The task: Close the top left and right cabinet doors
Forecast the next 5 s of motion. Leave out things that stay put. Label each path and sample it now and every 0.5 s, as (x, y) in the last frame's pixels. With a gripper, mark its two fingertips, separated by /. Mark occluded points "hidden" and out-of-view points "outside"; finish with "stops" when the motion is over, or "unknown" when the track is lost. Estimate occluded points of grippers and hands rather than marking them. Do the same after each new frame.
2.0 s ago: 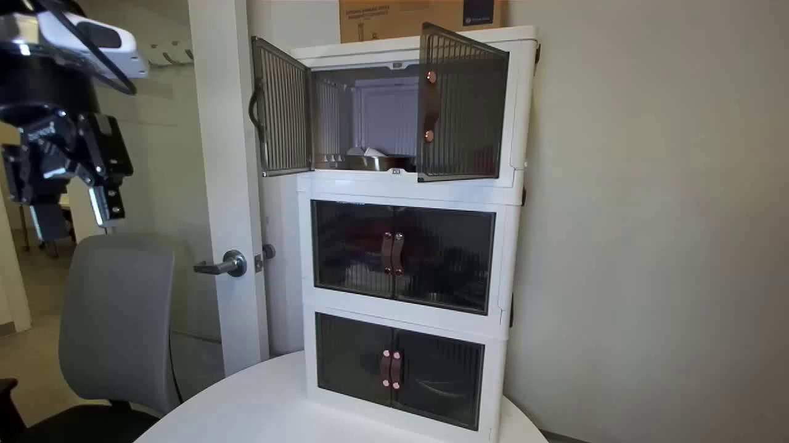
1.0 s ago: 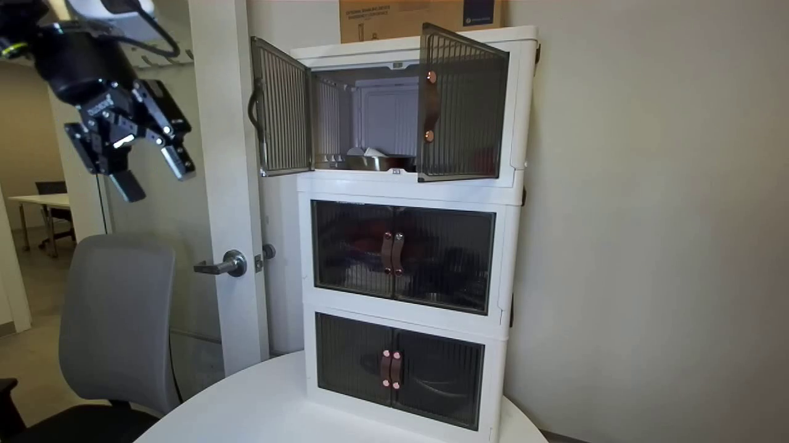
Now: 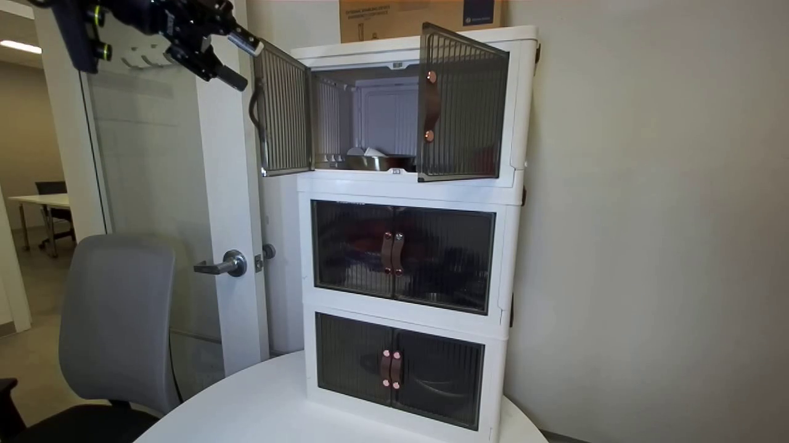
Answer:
smoky ribbed cabinet door with brown handle: (284, 112) (287, 112) (304, 113) (327, 115) (344, 116) (347, 116) (347, 116) (346, 116) (343, 116) (341, 116) (348, 116)
gripper: (262, 53)/(248, 86) (275, 30)/(265, 63) (325, 31)/(315, 66) (382, 28)/(366, 62) (412, 15)/(389, 46) (397, 26)/(375, 54) (395, 23)/(374, 52) (372, 8)/(342, 29) (352, 60)/(316, 71) (361, 105)/(326, 119) (379, 46)/(346, 71)

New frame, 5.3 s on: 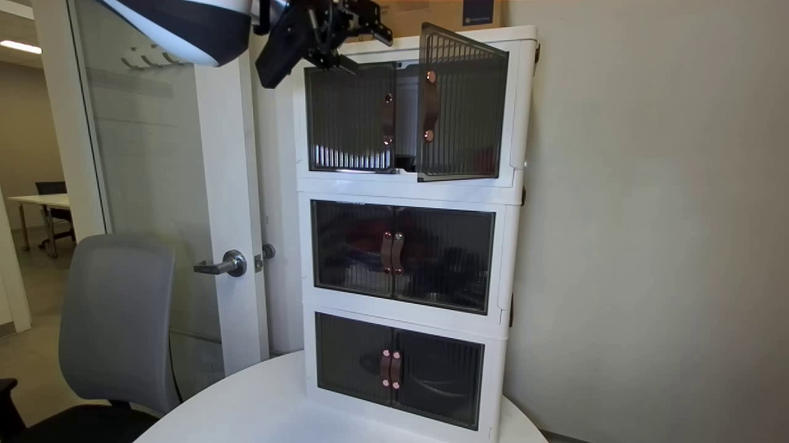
gripper: (390, 42)/(358, 69) (405, 68)/(376, 93) (397, 66)/(364, 87) (337, 110)/(298, 120) (282, 125)/(236, 128) outside/(258, 9) outside (464, 9)/(389, 49) (467, 30)/(404, 65) (432, 60)/(379, 86) (423, 51)/(376, 80)

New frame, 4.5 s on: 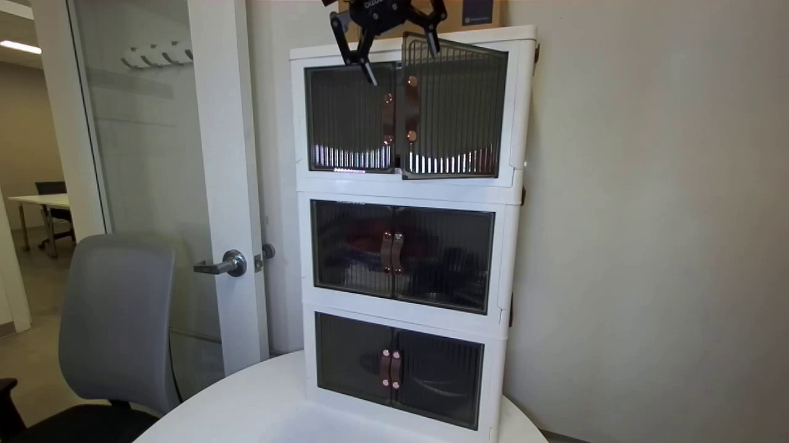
gripper: (435, 58)/(381, 84) (421, 55)/(374, 82) (437, 28)/(394, 64) (379, 53)/(334, 74) (362, 88)/(309, 98) (401, 95)/(340, 106) (415, 93)/(363, 111) (421, 105)/(376, 122) (430, 92)/(387, 109) (429, 92)/(386, 109) (398, 120)/(353, 129)

